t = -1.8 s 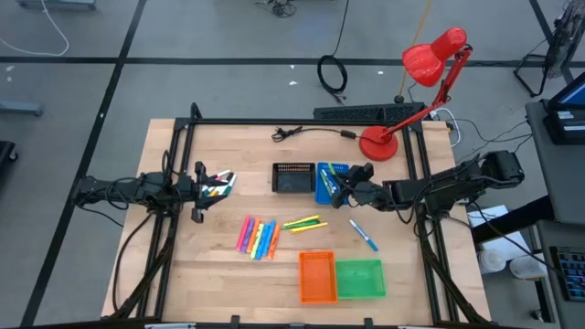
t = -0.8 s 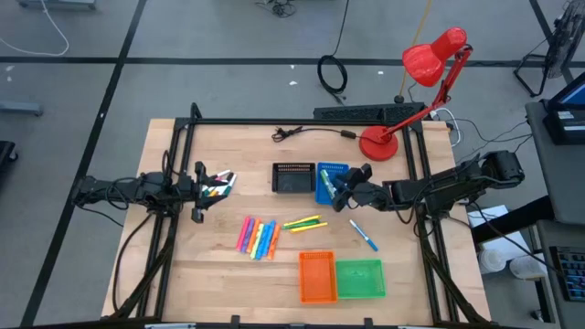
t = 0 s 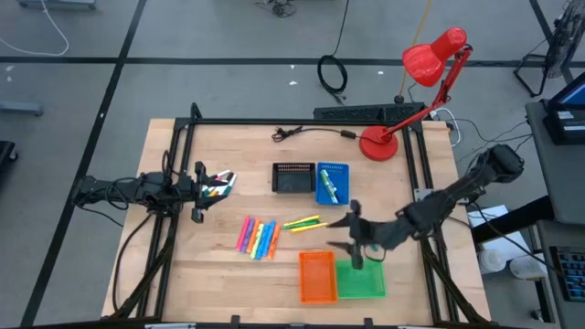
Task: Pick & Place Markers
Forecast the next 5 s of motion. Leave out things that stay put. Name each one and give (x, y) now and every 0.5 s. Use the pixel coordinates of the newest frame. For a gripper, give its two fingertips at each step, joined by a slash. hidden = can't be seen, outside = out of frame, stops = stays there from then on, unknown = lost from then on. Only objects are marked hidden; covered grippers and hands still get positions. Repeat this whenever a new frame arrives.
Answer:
blue and white pen: (364, 235) (364, 235) (364, 235) (367, 233) (367, 232) (360, 221) (340, 221) (339, 203) (338, 185) (330, 178) (329, 178)
robot's right gripper: (327, 239)/(327, 226) (354, 226)/(359, 217) (360, 232)/(364, 224) (369, 223)/(371, 219) (366, 219)/(367, 218) (355, 214)/(355, 214) (331, 217)/(332, 216) (331, 172)/(332, 172) stops

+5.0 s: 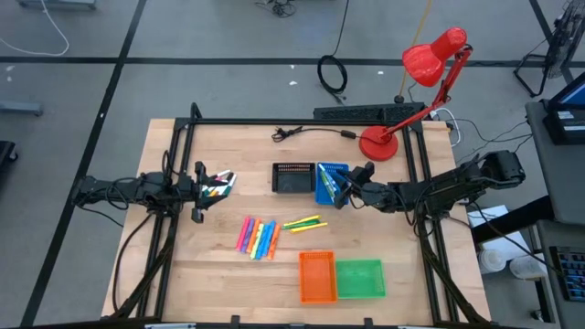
thin green pen: (302, 225) (302, 225) (302, 225) (302, 225) (302, 225) (301, 225) (298, 228) (298, 219) (299, 211) stops
pink highlighter: (243, 233) (243, 233) (243, 233) (243, 233) (243, 233) (243, 233) (243, 233) (238, 232) (227, 231) (221, 231) (219, 230)
purple highlighter: (248, 235) (248, 235) (248, 235) (248, 235) (248, 235) (248, 235) (248, 235) (243, 235) (236, 234) stops
orange highlighter: (253, 236) (253, 236) (253, 236) (253, 236) (253, 236) (253, 236) (253, 236) (249, 235) (241, 234) stops
yellow highlighter: (257, 240) (257, 240) (257, 240) (257, 240) (257, 240) (257, 240) (257, 240) (253, 240) (246, 240) stops
blue highlighter: (262, 241) (262, 241) (262, 241) (262, 241) (262, 241) (262, 241) (262, 241) (258, 241) (252, 241) stops
robot's right gripper: (332, 173)/(336, 170) (314, 199)/(315, 195) (314, 217)/(314, 212) (317, 224)/(316, 219) (316, 226)/(315, 220) (324, 225)/(324, 219) (321, 227)/(320, 222) (321, 223)/(321, 222) (321, 224)/(321, 224) (318, 226)/(318, 226) (316, 231)/(316, 231)

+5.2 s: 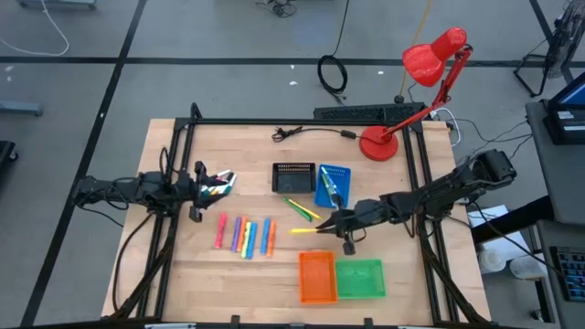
thin yellow pen: (309, 230) (317, 222) (321, 212) (323, 207) (323, 207) (323, 207) (315, 202) (305, 196) (295, 190) (274, 168) (287, 176)
pink highlighter: (220, 230) (230, 231) (236, 231) stops
robot's left gripper: (227, 183)/(226, 194) (225, 176)/(225, 186) (234, 173)/(236, 185) (277, 186)/(277, 199) (311, 204)/(310, 217) (316, 202)/(314, 216) (323, 200)/(322, 214) (327, 201)/(325, 213) (312, 191)/(312, 194) (282, 166)/(282, 169) (295, 166)/(296, 173)
robot's right gripper: (317, 230)/(317, 230) (324, 224)/(323, 224) (323, 209)/(323, 209) (323, 207)/(323, 207) (323, 208)/(323, 208) (323, 208)/(323, 208) (323, 208)/(323, 208) (322, 209)/(322, 209) stops

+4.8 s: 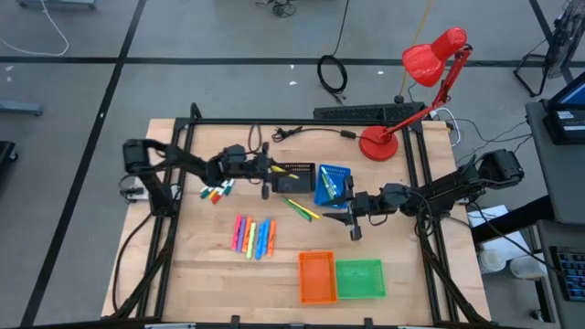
thin yellow pen: (282, 171) (294, 184) stops
thin green pen: (297, 209) (297, 209) (297, 209) (299, 207) (301, 208) (303, 212) (303, 210) (313, 205) (319, 203) stops
robot's left gripper: (292, 170)/(292, 172) (295, 160)/(295, 171) (288, 158)/(288, 170) (280, 169)/(278, 182) (279, 170)/(278, 183) (280, 170)/(278, 184) (280, 170)/(278, 184) (280, 171)/(278, 184) (291, 184)/(288, 198) (317, 199)/(313, 212) (319, 204)/(318, 207)
robot's right gripper: (322, 213)/(321, 206) (322, 213)/(321, 206) (311, 219)/(312, 213) (301, 212)/(303, 206) (305, 214)/(306, 208) (310, 214)/(310, 214) (303, 217)/(303, 216) (310, 198)/(311, 197) (313, 203)/(313, 202) stops

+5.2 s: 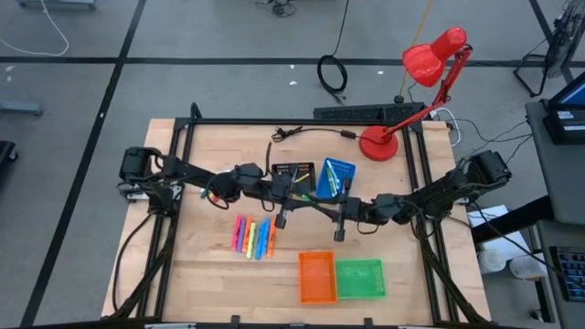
thin green pen: (317, 203) (288, 189) (291, 175) stops
thin yellow pen: (311, 200) (311, 200) (311, 200) (311, 200) (311, 200) (311, 200) (310, 203) (307, 206) (298, 203) (297, 188) (295, 181)
robot's left gripper: (318, 202)/(318, 204) (295, 185)/(295, 187) (297, 171)/(297, 175) (297, 160)/(299, 170) (293, 171)/(293, 181) (291, 173)/(290, 184) (290, 174)/(290, 184) (290, 174)/(290, 185) (290, 175)/(290, 185) (286, 175)/(285, 186) (285, 177)/(284, 188)
robot's right gripper: (312, 205)/(313, 202) (312, 208)/(313, 201) (311, 207)/(312, 200) (313, 207)/(315, 199) (324, 213)/(325, 207) (325, 208)/(327, 201) (324, 208)/(324, 205) (323, 210)/(323, 210) (310, 205)/(311, 204) (311, 191)/(311, 190) (306, 180)/(307, 177)

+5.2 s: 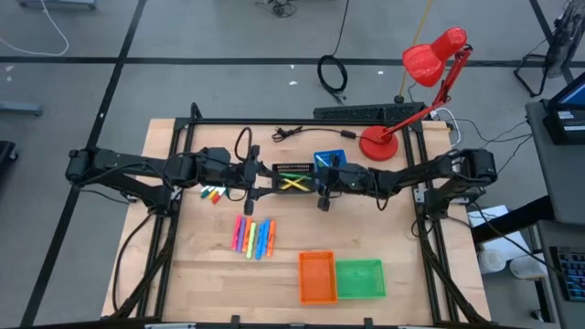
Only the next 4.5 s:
white marker with black cap: hidden hidden hidden hidden hidden hidden hidden hidden (269, 189) (278, 201)
robot's left gripper: (285, 177)/(284, 188) (245, 185)/(245, 195) (221, 159)/(226, 166) (214, 159)/(220, 164) (215, 172)/(221, 177) (216, 172)/(221, 176) (226, 164)/(227, 166) (256, 155)/(257, 157) (276, 190)/(276, 192) (295, 208)/(294, 211)
robot's right gripper: (304, 181)/(306, 176) (304, 199)/(305, 192) (313, 219)/(312, 211) (313, 219)/(313, 212) (313, 219)/(313, 212) (313, 219)/(313, 212) (313, 219)/(313, 212) (313, 219)/(313, 211) (307, 211)/(307, 204) (300, 217)/(301, 200)

